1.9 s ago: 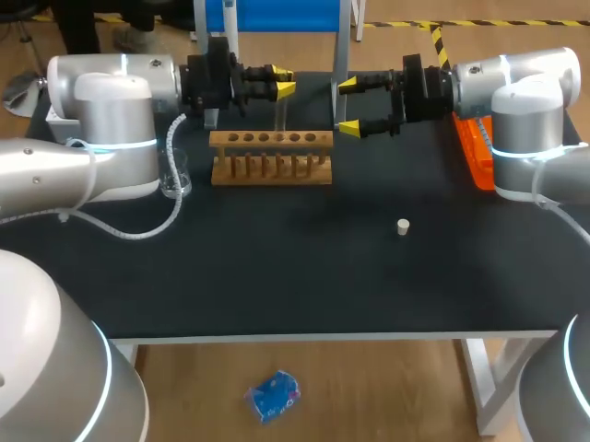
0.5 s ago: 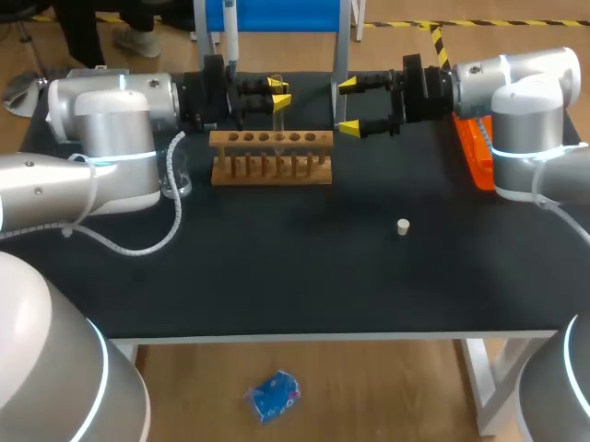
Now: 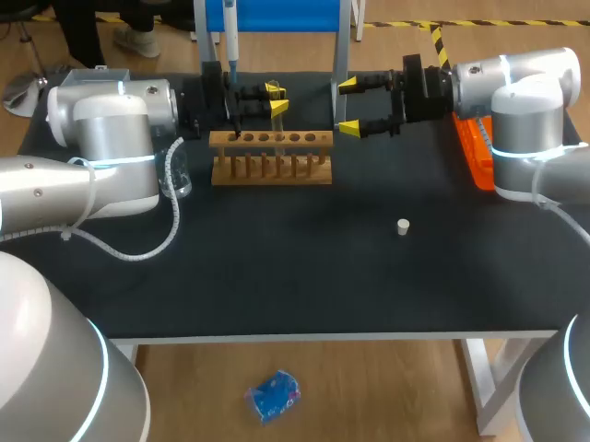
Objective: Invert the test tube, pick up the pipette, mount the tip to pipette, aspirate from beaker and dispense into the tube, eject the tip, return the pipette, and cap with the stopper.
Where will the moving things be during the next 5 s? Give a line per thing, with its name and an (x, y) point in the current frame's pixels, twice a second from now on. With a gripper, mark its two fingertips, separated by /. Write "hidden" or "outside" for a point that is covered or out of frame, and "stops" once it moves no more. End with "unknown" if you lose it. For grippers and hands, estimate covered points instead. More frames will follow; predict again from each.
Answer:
robot's left gripper: (286, 93)/(288, 101) (289, 96)/(291, 104) (289, 101)/(290, 109) (286, 98)/(290, 113) (278, 87)/(287, 117) (264, 70)/(272, 99) (237, 75)/(249, 105) (237, 79)/(249, 110) (147, 94)/(171, 118) (76, 115)/(115, 135) (73, 107)/(110, 128)

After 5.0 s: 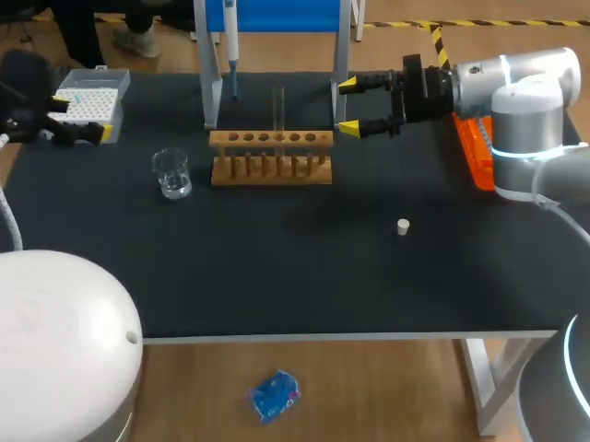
robot's left gripper: (71, 105)/(108, 127) (40, 94)/(76, 110) (40, 86)/(77, 100) (34, 85)/(71, 99) (24, 73)/(64, 82) (48, 83)/(87, 88) (54, 93)/(93, 95) (55, 93)/(94, 94) (58, 93)/(96, 94) (65, 94)/(91, 95) (68, 95)/(90, 95)

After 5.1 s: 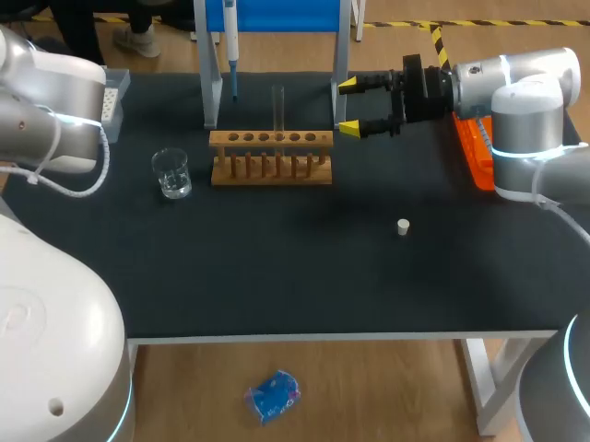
blue pipette tip: hidden hidden hidden hidden hidden hidden hidden hidden (87, 50) (86, 51) (101, 63)
robot's left gripper: (68, 95)/(90, 95) (71, 95)/(88, 95) (75, 96)/(81, 96) (75, 94)/(78, 94) (72, 85)/(75, 85) (67, 65)/(70, 66) (64, 46)/(67, 47) (60, 45)/(63, 46) (86, 33)/(88, 35) (82, 38)/(84, 41) (108, 42)/(109, 45)

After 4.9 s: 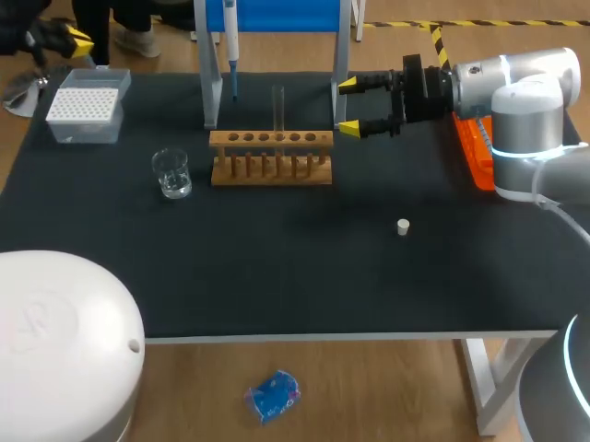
blue pipette tip: (86, 52) (163, 103) (183, 117) (183, 118) (183, 118) (214, 129) (253, 143) (280, 154) (289, 160) (294, 161) (294, 161)
robot's left gripper: (89, 42)/(90, 44) (168, 90)/(168, 93) (187, 104)/(187, 107) (187, 104)/(187, 107) (187, 104)/(187, 107) (196, 104)/(197, 107) (262, 133)/(262, 135) (285, 140)/(285, 143) (296, 152)/(296, 155) (301, 152)/(300, 155) (301, 152)/(300, 155)
robot's right gripper: (336, 126)/(335, 92) (336, 126)/(335, 92) (336, 126)/(335, 92) (332, 153)/(326, 116) (314, 196)/(308, 159) (314, 196)/(308, 159) (314, 196)/(309, 159) (314, 196)/(309, 159) (314, 196)/(309, 159) (303, 197)/(296, 160) (289, 192)/(284, 158)

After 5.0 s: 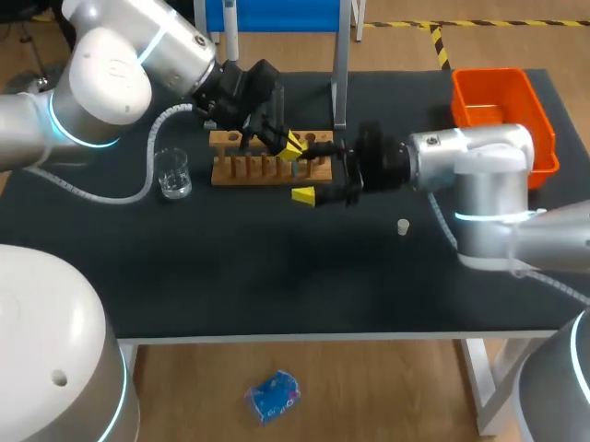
blue pipette tip: (294, 161) (293, 162) (294, 161) (294, 161) (294, 162) (295, 163) (303, 163) (317, 162) (333, 161) (350, 159) (363, 161)
robot's left gripper: (301, 152)/(300, 155) (299, 157)/(298, 160) (302, 154)/(302, 156) (302, 154)/(302, 157) (302, 154)/(302, 156) (302, 154)/(302, 157) (304, 142)/(300, 169) stops
robot's right gripper: (289, 192)/(284, 158) (284, 195)/(280, 160) (284, 195)/(280, 160) (282, 192)/(279, 158) (282, 183)/(280, 165) (281, 173)/(281, 171) (295, 170)/(295, 168) (307, 170)/(306, 168) (313, 166)/(313, 164) (349, 158)/(349, 156) (349, 166)/(349, 164)

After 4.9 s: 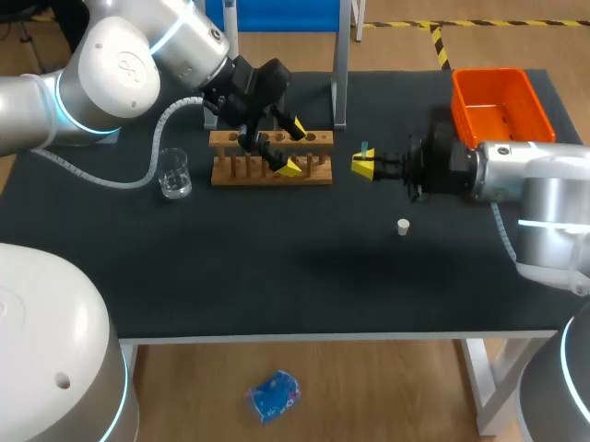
blue pipette tip: (363, 157) (364, 176) stops
robot's left gripper: (304, 140)/(299, 172) (304, 140)/(299, 172) (280, 120)/(282, 151) (202, 107)/(212, 140) (191, 104)/(203, 139) (158, 58)/(179, 87) (169, 35)/(192, 60) (167, 32)/(192, 56) (180, 9)/(213, 27) (199, 15)/(235, 27) (208, 12)/(246, 21)
robot's right gripper: (349, 163)/(349, 161) (349, 184)/(349, 182) stops

